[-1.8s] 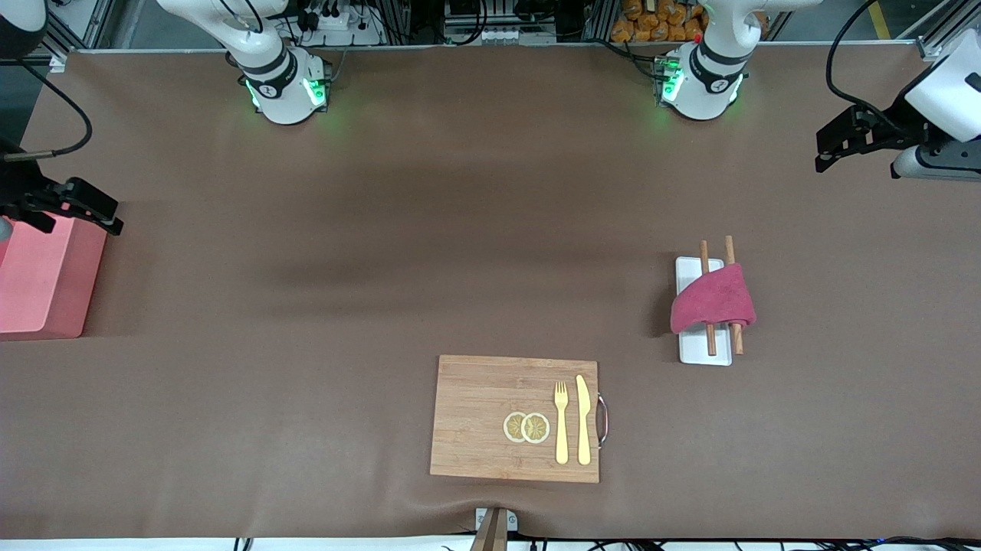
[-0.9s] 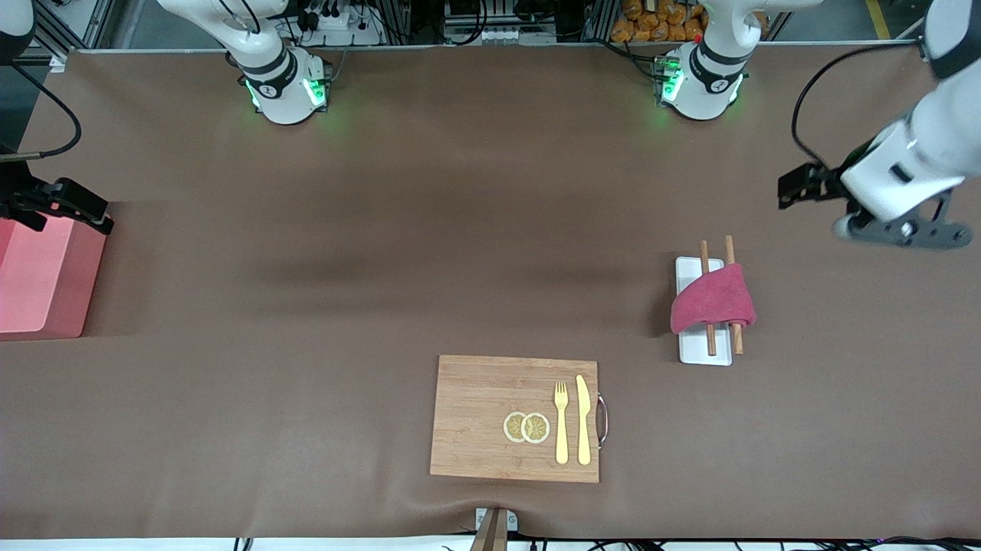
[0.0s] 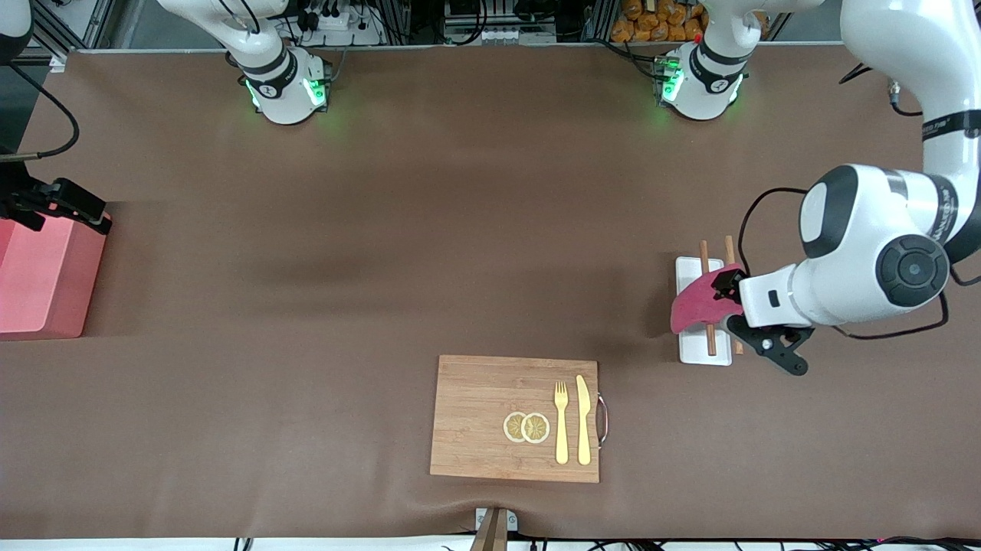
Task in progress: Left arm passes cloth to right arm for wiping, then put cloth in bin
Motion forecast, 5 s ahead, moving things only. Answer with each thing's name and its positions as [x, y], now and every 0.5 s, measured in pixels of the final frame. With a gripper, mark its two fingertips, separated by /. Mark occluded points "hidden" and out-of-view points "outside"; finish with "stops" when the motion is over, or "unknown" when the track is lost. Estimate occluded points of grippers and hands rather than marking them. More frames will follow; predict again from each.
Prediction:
pink cloth: [713, 298] [713, 298] [713, 298] [711, 297] [711, 299] [662, 287] [577, 263] [497, 245] [424, 232] [373, 223] [378, 223]
robot's left gripper: [718, 297]/[762, 327] [699, 311]/[733, 343] [692, 304]/[724, 336] [695, 301]/[713, 316] [710, 310]/[710, 311] [708, 298]/[709, 299] [604, 261]/[605, 261] [457, 227]/[458, 227] [385, 214]/[387, 214] [371, 207]/[371, 207] [369, 205]/[370, 205]
robot's right gripper: [44, 226]/[106, 229] [41, 225]/[103, 229] [38, 225]/[99, 229] [39, 223]/[100, 228] [34, 222]/[95, 227] [30, 217]/[89, 222] [45, 208]/[97, 224] [128, 180]/[159, 216] [229, 181]/[249, 229] [301, 200]/[317, 250] [359, 189]/[376, 239]

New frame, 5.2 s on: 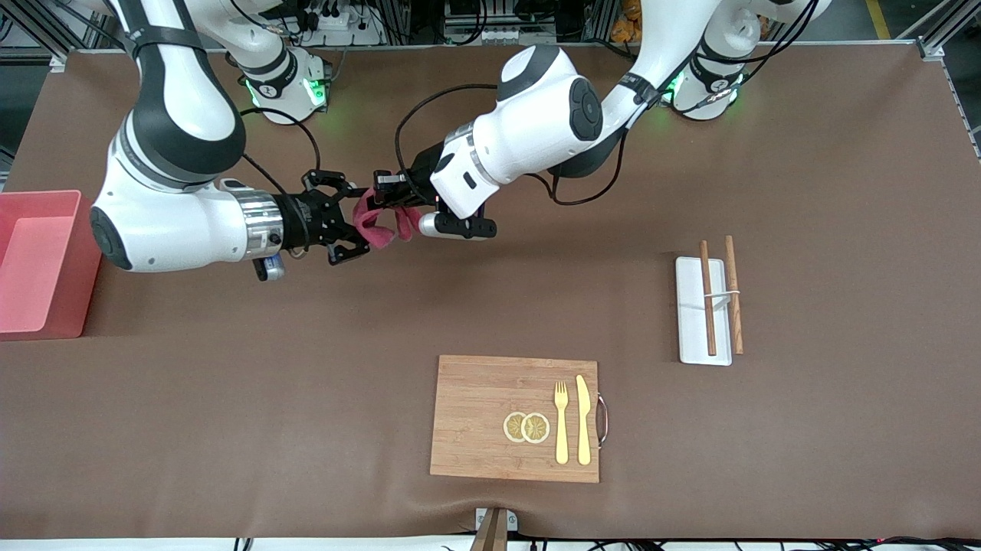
pink cloth: [382, 223] [395, 225] [380, 233] [344, 252] [313, 281] [235, 289] [156, 297] [194, 303] [319, 294] [316, 288] [227, 283]
robot's left gripper: [369, 205]/[370, 206] [371, 209]/[373, 209] [381, 229]/[411, 235] [540, 308]/[583, 304] [681, 299]/[732, 290] [777, 260]/[836, 256] [821, 212]/[885, 214] [807, 196]/[873, 197] [811, 196]/[877, 197] stops
robot's right gripper: [371, 192]/[384, 230] [400, 210]/[401, 212] [372, 222]/[373, 224] [331, 255]/[332, 256] [299, 287]/[300, 288] [162, 298]/[164, 298] [108, 301]/[110, 301] [200, 312]/[202, 312] [326, 308]/[328, 309] [368, 292]/[369, 293] [253, 300]/[255, 301]

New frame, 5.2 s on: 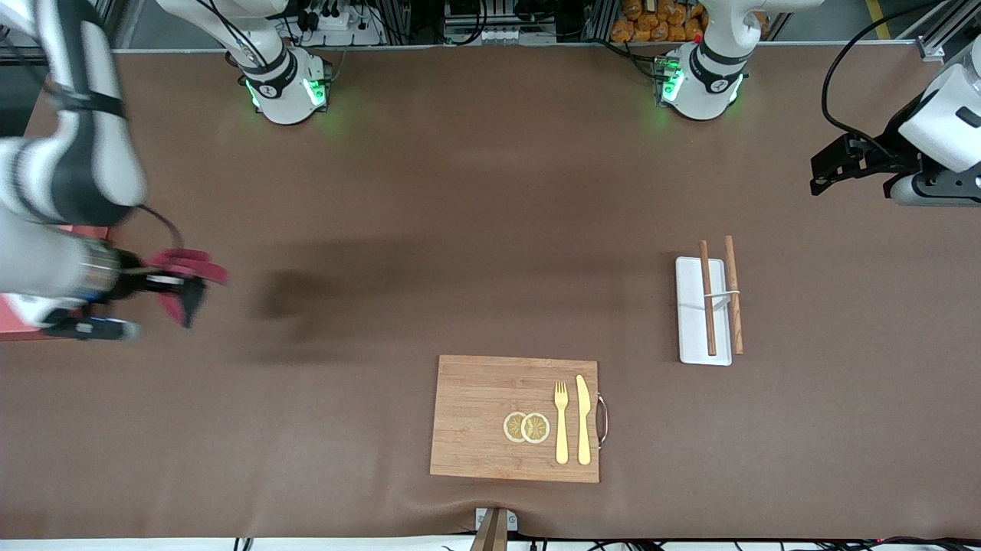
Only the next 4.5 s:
pink cloth: [186, 280] [135, 277] [85, 275] [37, 272] stops
robot's left gripper: [815, 190]/[882, 192] [815, 190]/[882, 192] [814, 190]/[881, 192] [797, 187]/[865, 191] [813, 187]/[881, 190] [832, 189]/[900, 190] stops
robot's right gripper: [182, 287]/[184, 287] outside outside outside/[24, 268] outside/[2, 258] [22, 260]/[73, 255] [79, 242]/[136, 243] [88, 217]/[144, 223] [80, 207]/[136, 217] [72, 210]/[128, 219]

